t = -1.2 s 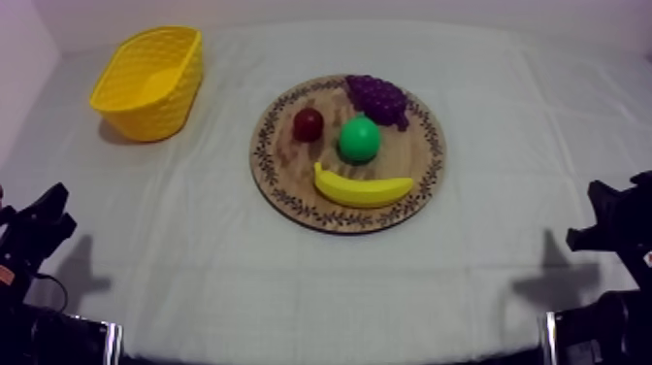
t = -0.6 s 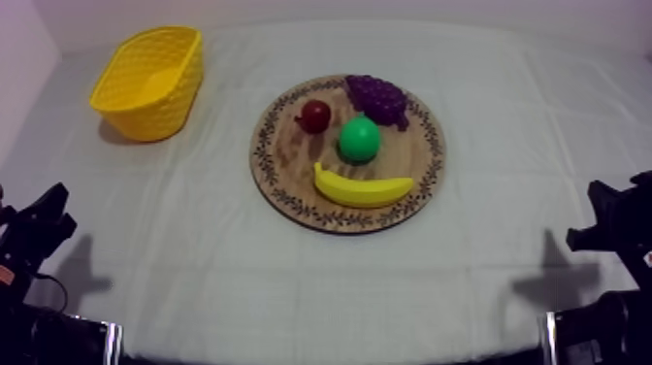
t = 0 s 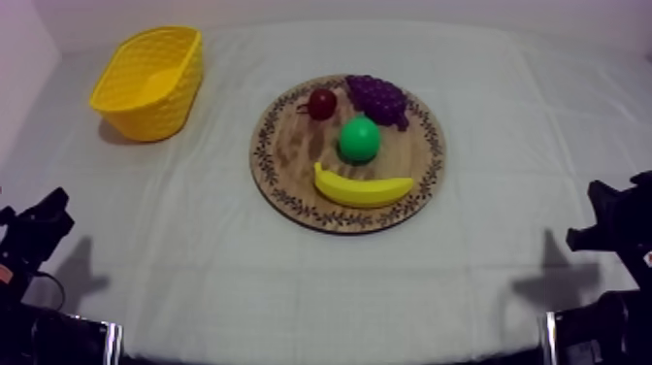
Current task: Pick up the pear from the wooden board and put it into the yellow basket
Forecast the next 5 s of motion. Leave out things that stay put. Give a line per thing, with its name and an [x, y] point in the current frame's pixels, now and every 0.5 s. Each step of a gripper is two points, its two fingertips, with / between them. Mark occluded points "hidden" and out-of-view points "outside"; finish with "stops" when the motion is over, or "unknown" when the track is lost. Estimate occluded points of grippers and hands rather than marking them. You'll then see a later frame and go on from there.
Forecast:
green pear: [360, 139] [360, 139] [360, 139] [360, 139] [360, 139] [360, 139] [360, 139] [351, 131] [272, 76] [174, 33] [149, 74]
robot's left gripper: [63, 196]/[64, 196] [32, 97]/[33, 97] outside [315, 50]/[318, 50] [299, 111]/[358, 119] [304, 116]/[376, 125] [327, 131]/[385, 140] [337, 139]/[378, 145] [256, 71]/[303, 68] [133, 57]/[173, 44] [136, 90]/[171, 79]

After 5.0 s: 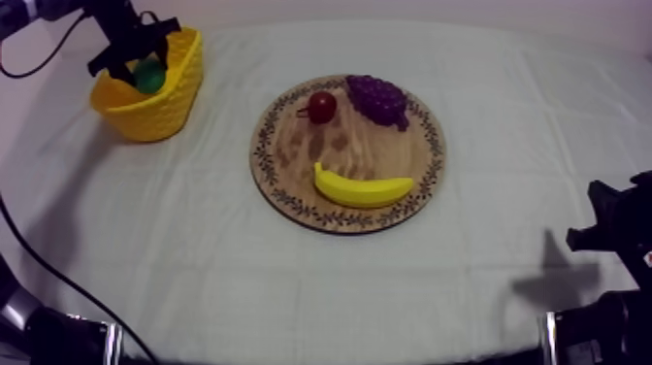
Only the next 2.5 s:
green pear: [149, 74] [154, 94] [151, 101] stops
robot's left gripper: [136, 90]/[171, 79] [140, 97]/[177, 85] [135, 70]/[144, 67] [79, 117]/[80, 117] [66, 201]/[69, 201] [63, 194]/[63, 194]

